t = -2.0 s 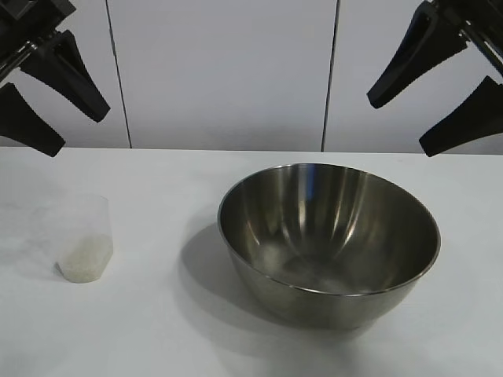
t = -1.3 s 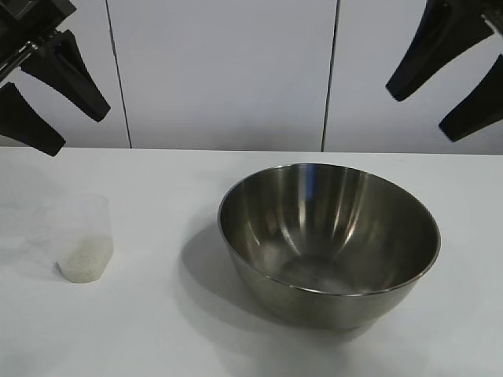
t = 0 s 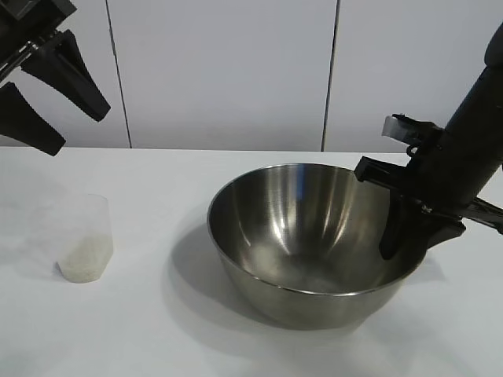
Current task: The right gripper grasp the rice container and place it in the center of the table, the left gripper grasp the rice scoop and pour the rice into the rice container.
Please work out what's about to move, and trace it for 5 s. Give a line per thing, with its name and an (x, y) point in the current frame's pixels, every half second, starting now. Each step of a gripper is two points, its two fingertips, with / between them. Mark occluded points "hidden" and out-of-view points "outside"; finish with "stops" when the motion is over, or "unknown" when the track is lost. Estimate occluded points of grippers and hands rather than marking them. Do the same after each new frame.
stainless steel bowl: (317, 246) (274, 224) (220, 217) (197, 239) (197, 256) stops
right gripper: (386, 254)/(404, 256) (351, 242)/(367, 246) (308, 238)/(323, 241) (289, 258)/(304, 259) (278, 264)/(309, 275) (270, 253)/(314, 270) outside outside outside outside outside

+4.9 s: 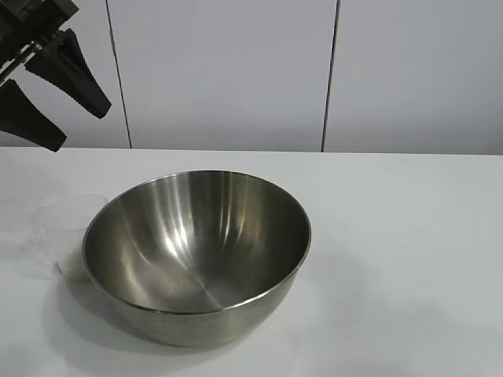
left gripper: (106, 112)/(61, 145) (106, 112)/(61, 145) (106, 110)/(62, 142) (83, 84)/(39, 102) outside outside outside (3, 203)/(0, 231) (23, 237)/(10, 268) (41, 228)/(31, 258) (48, 220)/(45, 249)

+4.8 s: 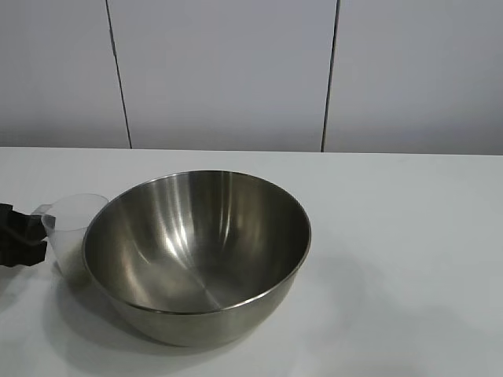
clear plastic rice scoop: (77, 238) (64, 232) (56, 178) (81, 116) (113, 134) (138, 135) (163, 137) (164, 138) (147, 90) (56, 95) (2, 163)
left gripper: (53, 222)/(45, 251) (39, 214)/(47, 244) (28, 155)/(35, 196) (53, 76)/(43, 158) (104, 76)/(64, 207) (145, 72)/(97, 200) (187, 68)/(130, 192) (189, 68)/(130, 193) (145, 33)/(115, 158) outside outside

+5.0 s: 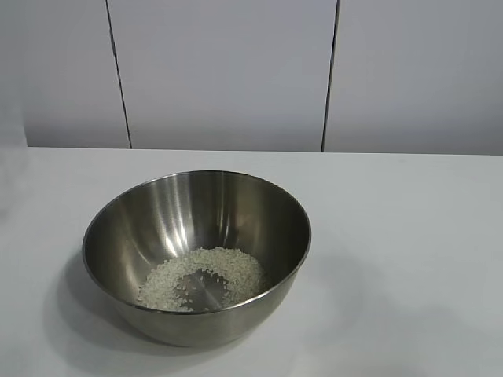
clear plastic rice scoop: (2, 163) (20, 209) (27, 218) (33, 229) (36, 238) stops
left gripper: outside (0, 179)/(11, 207) (0, 192)/(16, 216) (1, 206)/(20, 227) (4, 219)/(19, 238) (5, 226)/(15, 243) outside outside outside outside outside

